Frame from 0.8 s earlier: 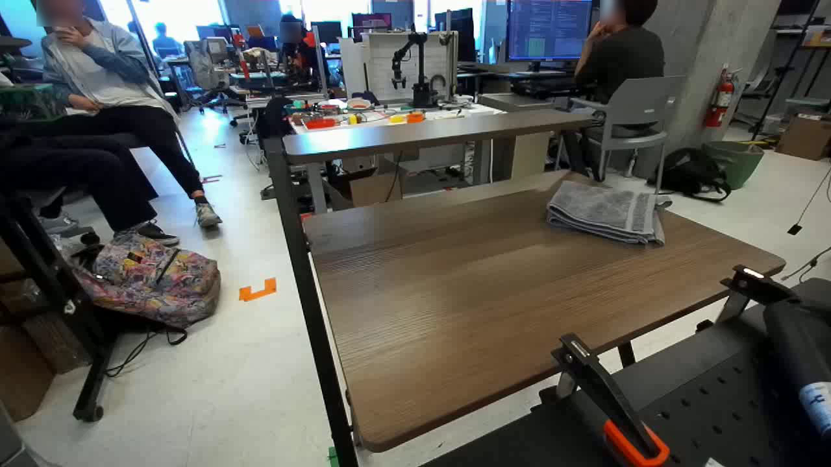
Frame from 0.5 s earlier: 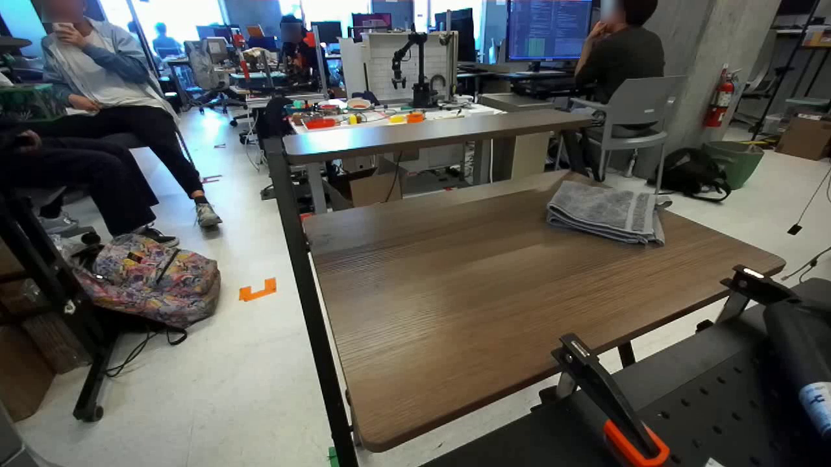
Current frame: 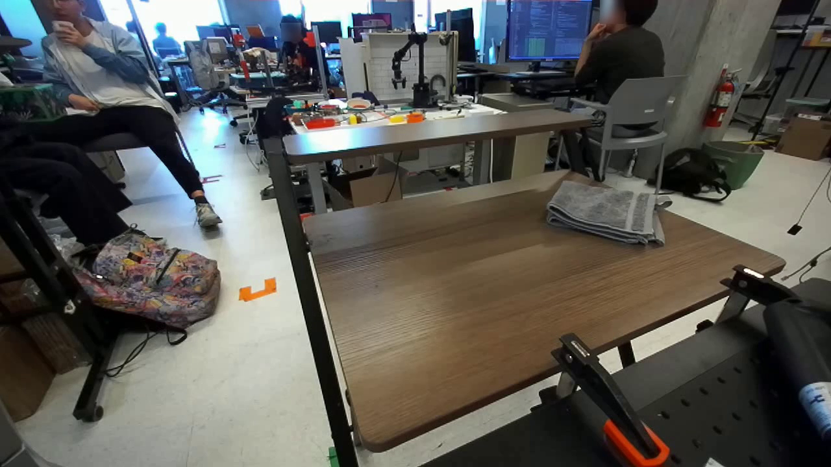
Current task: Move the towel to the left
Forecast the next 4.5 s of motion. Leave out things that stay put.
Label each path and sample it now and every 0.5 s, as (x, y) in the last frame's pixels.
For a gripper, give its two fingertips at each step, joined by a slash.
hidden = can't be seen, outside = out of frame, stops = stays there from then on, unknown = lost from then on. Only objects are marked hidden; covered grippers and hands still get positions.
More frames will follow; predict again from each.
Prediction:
folded grey towel: (606, 213) (606, 213) (606, 213) (606, 213) (606, 213) (594, 216) (580, 220) (530, 232) (479, 245) (457, 246)
gripper: outside outside (640, 64)/(571, 79) (652, 127)/(590, 136) (639, 177)/(583, 178) (625, 213)/(571, 211) (600, 230)/(546, 228) (548, 245)/(493, 245) (496, 263)/(439, 265) (467, 215)/(408, 220)

